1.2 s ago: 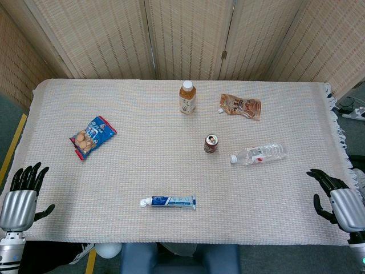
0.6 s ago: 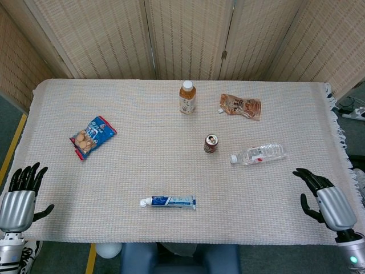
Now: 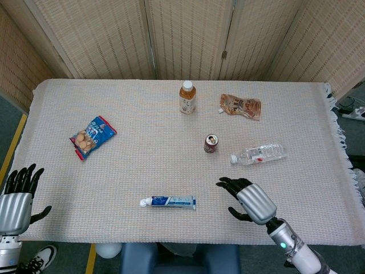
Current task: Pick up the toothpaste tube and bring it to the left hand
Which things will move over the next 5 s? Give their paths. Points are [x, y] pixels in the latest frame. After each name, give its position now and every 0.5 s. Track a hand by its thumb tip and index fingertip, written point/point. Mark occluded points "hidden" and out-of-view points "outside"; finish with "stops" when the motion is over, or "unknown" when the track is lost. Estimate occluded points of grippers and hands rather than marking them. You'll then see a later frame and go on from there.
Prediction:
blue and white toothpaste tube: [169, 201] [169, 201] [169, 201] [169, 202] [168, 202] [169, 195] [174, 188] [173, 188] [167, 192] [163, 195] [161, 198]
left robot hand: [51, 207]/[43, 169] [51, 207]/[43, 169] [50, 207]/[43, 170] [49, 207]/[42, 170] [49, 206]/[42, 169] [55, 202]/[49, 165] [85, 195]/[85, 157] [117, 192]/[122, 154] [136, 192]/[142, 154] [139, 195]/[148, 155] [141, 197]/[150, 157]
right robot hand: [229, 208]/[216, 184] [195, 211]/[179, 183] [178, 210]/[164, 188] [171, 209]/[160, 192] [168, 207]/[160, 194] [169, 201]/[164, 189] [176, 194]/[172, 181] [177, 195]/[173, 181] [172, 199]/[168, 185] [168, 202]/[163, 188] [165, 204]/[160, 191]

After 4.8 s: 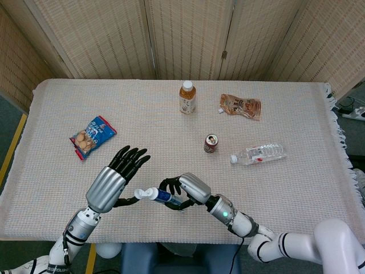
blue and white toothpaste tube: [161, 196] [161, 199] [159, 196] [146, 198] [139, 200] [140, 200] [140, 200] [153, 198] [178, 191] [186, 191] [185, 192]
left robot hand: [140, 197]/[150, 156] [142, 197]/[151, 157] [142, 200]/[143, 151] [148, 207]/[157, 162] [152, 209]/[162, 164] [152, 209]/[161, 166] [151, 210]/[160, 168] [144, 201]/[149, 160] [132, 193]/[133, 155] [116, 187]/[111, 149] [104, 183]/[94, 145]
right robot hand: [166, 203]/[161, 190] [163, 206]/[159, 192] [162, 204]/[157, 190] [149, 206]/[143, 191] [146, 210]/[139, 191] [146, 211]/[139, 192] [146, 211]/[139, 192] [155, 205]/[149, 190] [180, 196]/[172, 185] [196, 185]/[183, 167] [206, 171]/[193, 152]

